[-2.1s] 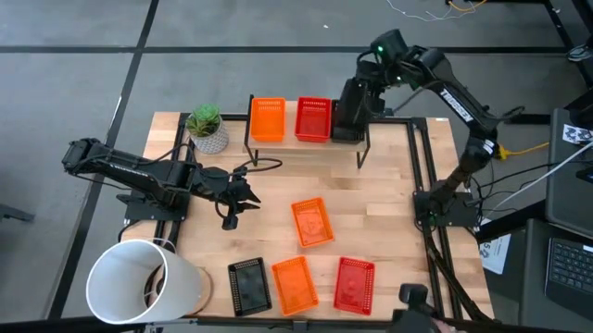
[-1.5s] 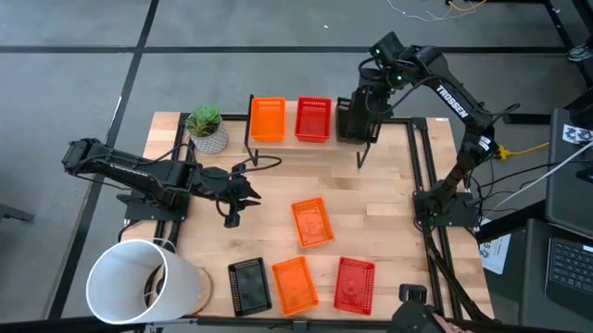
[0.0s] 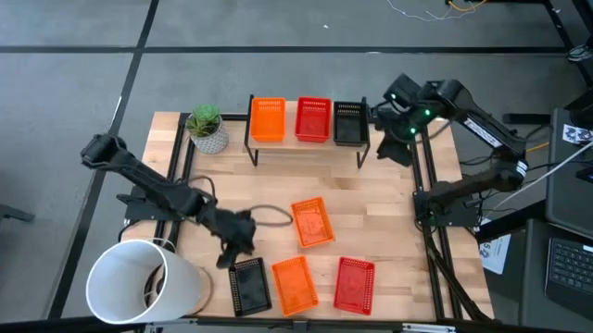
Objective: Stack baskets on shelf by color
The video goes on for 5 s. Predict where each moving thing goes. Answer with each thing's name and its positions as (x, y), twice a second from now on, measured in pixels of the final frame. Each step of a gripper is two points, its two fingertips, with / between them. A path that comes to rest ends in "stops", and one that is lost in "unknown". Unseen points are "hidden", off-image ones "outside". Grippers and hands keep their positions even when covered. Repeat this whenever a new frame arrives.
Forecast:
black plastic basket: (249, 287) (248, 271) (248, 255) (255, 237) (263, 220) stops
robot's left gripper: (255, 251)/(254, 255) (254, 280)/(254, 284) (267, 237)/(267, 239) (276, 206)/(276, 209) (248, 232)/(248, 235) (249, 236)/(249, 239) (239, 213)/(239, 216) (283, 214)/(283, 217) (315, 221)/(315, 227) (321, 241)/(321, 250) (317, 237)/(318, 246)
robot's right gripper: (378, 158)/(378, 153) (379, 168)/(379, 163) (377, 168)/(376, 163) (375, 167)/(374, 162) (372, 166)/(371, 161) (364, 191)/(363, 185) (342, 221)/(340, 214) (341, 225)/(340, 219) (371, 199)/(371, 193) (375, 191)/(376, 184) (375, 191)/(376, 185)

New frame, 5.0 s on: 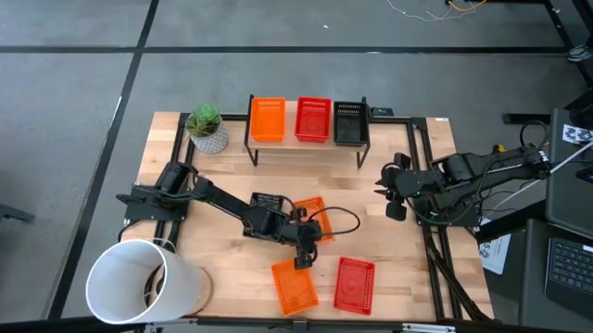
orange plastic basket: (312, 221) (318, 220) (305, 182) (273, 121) (269, 96) (268, 106) (267, 116) stops
robot's left gripper: (317, 237)/(318, 246) (314, 242)/(314, 243) (307, 212)/(307, 212) (262, 136)/(262, 136) (264, 117)/(264, 117) (265, 125)/(265, 125) (262, 130)/(262, 130) (265, 127)/(265, 131) (271, 120)/(272, 125) (264, 128)/(265, 133) (254, 144)/(255, 149)

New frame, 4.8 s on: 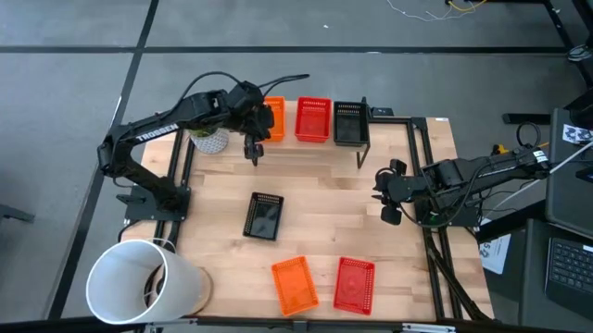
black plastic basket: (264, 216) (264, 216) (264, 216) (264, 216) (356, 206) (359, 207) (359, 207) (359, 207) (355, 195) (353, 159) (353, 119)
robot's left gripper: (270, 127)/(271, 133) (230, 184)/(231, 189) (298, 204)/(298, 208) (236, 222)/(236, 223) (286, 227)/(286, 227) (274, 219)/(274, 219) (272, 215)/(272, 215) (271, 215)/(271, 215) (271, 215)/(271, 215) (263, 216)/(263, 216) (241, 201)/(240, 201)
robot's right gripper: (372, 197)/(374, 190) (372, 197)/(374, 190) (371, 197)/(373, 190) (371, 198)/(373, 191) (370, 200)/(372, 193) (357, 211)/(359, 205) (341, 218)/(344, 213) (341, 222)/(345, 218) (341, 235)/(341, 235) (349, 179)/(349, 179) (356, 140)/(356, 140)

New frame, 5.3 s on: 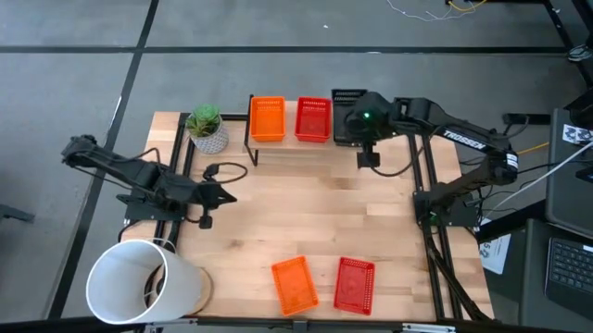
orange plastic basket: (295, 285) (295, 285) (295, 285) (295, 285) (295, 285) (295, 285) (294, 281) (286, 239) (290, 223) stops
red plastic basket: (354, 285) (354, 285) (354, 285) (354, 285) (354, 285) (354, 283) (353, 276) (347, 237) (342, 214) stops
robot's left gripper: (238, 200)/(238, 200) (236, 198)/(236, 199) (236, 198)/(236, 198) (243, 202)/(243, 203) (282, 239)/(282, 239) (299, 276)/(299, 276) (296, 267)/(296, 267) (297, 230)/(297, 230) (291, 204)/(290, 204) (277, 216)/(277, 216) (262, 223)/(262, 223)
robot's right gripper: (350, 138)/(350, 138) (352, 140)/(352, 140) (349, 141)/(349, 134) (357, 169)/(357, 162) (355, 233)/(353, 225) (350, 276)/(348, 268) (347, 279)/(345, 270) (343, 229)/(343, 221) (344, 211)/(344, 203) (330, 239)/(331, 230) (333, 240)/(335, 232)

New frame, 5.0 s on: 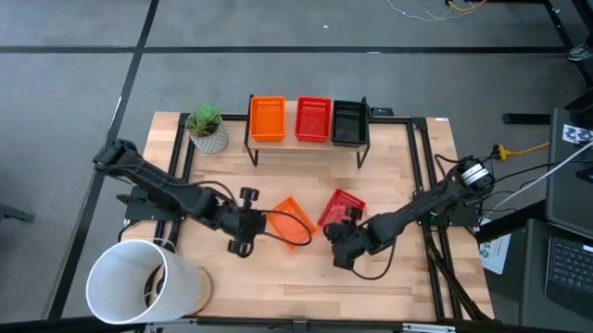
red plastic basket: (341, 214) (337, 214) (330, 168) (322, 122) (317, 99) (315, 110) (313, 117) stops
robot's left gripper: (262, 223)/(262, 223) (251, 220)/(251, 220) (249, 219)/(249, 219) (240, 221)/(240, 222) (239, 219)/(239, 219) (239, 218)/(239, 218) (239, 218)/(239, 218) (249, 217)/(249, 217) (283, 221)/(283, 221) (259, 218)/(259, 218) (247, 221)/(247, 221)
robot's right gripper: (333, 240)/(335, 232) (338, 237)/(338, 236) (348, 232)/(348, 232) (327, 154)/(327, 154) (319, 124)/(319, 124) (320, 130)/(320, 129) (318, 135)/(319, 129) (334, 154)/(335, 148) (357, 176)/(358, 168) (305, 126)/(307, 119) (303, 119)/(304, 113)

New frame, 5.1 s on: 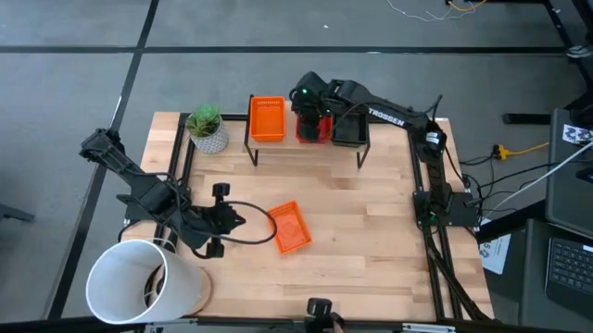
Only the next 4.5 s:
orange plastic basket: (288, 227) (288, 227) (288, 227) (288, 227) (288, 227) (288, 224) (291, 220) (293, 215) (286, 166) (264, 117)
robot's left gripper: (247, 221)/(247, 221) (247, 220)/(247, 221) (252, 220)/(252, 220) (308, 237)/(308, 238) (297, 241)/(298, 249) (294, 243)/(296, 252) (291, 242)/(293, 250) (293, 248)/(293, 248) (280, 188)/(280, 188) (260, 137)/(260, 137)
robot's right gripper: (302, 119)/(304, 112) (295, 119)/(296, 113) (314, 126)/(316, 120) (374, 164)/(377, 158) (372, 199)/(373, 192) (367, 216)/(367, 209) (368, 222)/(368, 215) (368, 227)/(368, 220) stops

